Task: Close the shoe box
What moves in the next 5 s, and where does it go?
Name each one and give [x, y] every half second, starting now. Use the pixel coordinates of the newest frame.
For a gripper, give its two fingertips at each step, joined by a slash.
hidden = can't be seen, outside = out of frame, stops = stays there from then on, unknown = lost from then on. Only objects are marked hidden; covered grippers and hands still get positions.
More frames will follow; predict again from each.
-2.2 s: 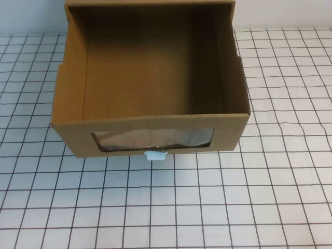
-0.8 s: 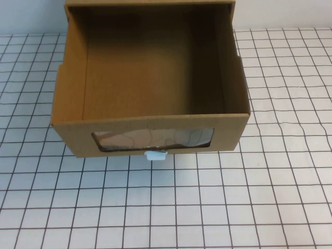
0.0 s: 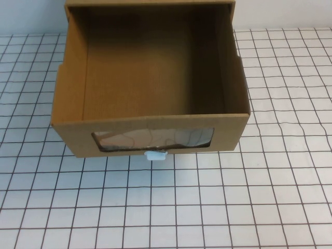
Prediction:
brown cardboard shoe box drawer with window: [150, 80] [150, 80] [150, 80] [150, 80] [150, 80] [150, 80] [150, 80] [150, 78] [150, 67] [150, 56] [145, 47]
robot's left gripper: outside outside outside outside outside outside [22, 35]/[22, 35] outside outside outside outside
robot's right gripper: outside outside outside outside outside outside [290, 108]/[290, 108] [158, 195]/[158, 195] [82, 229]/[82, 229] [91, 127]/[91, 127] [101, 96]/[101, 96]

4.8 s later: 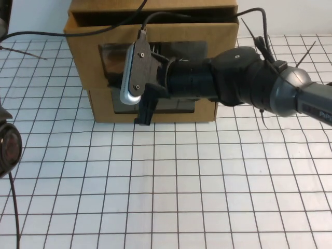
brown cardboard shoe box drawer with window: [151, 48] [135, 45] [141, 45] [153, 45] [151, 44] [154, 45] [153, 40] [153, 38] [153, 37] [153, 40] [157, 37]
robot's right gripper: [100, 95]/[100, 95] [79, 105]/[79, 105] [102, 107]/[102, 107] [112, 138]/[112, 138] [101, 106]/[101, 106] [127, 73]/[127, 73] [133, 60]/[133, 60] [114, 61]/[114, 61] [171, 87]/[171, 87] [167, 88]/[167, 88] [176, 69]/[176, 69]

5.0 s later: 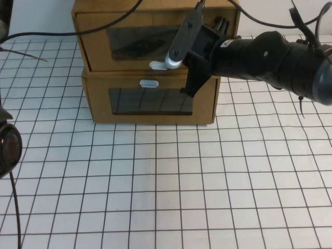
robot's right gripper: [176, 69]/[176, 69] [123, 75]/[123, 74] outside outside outside outside outside outside outside outside outside

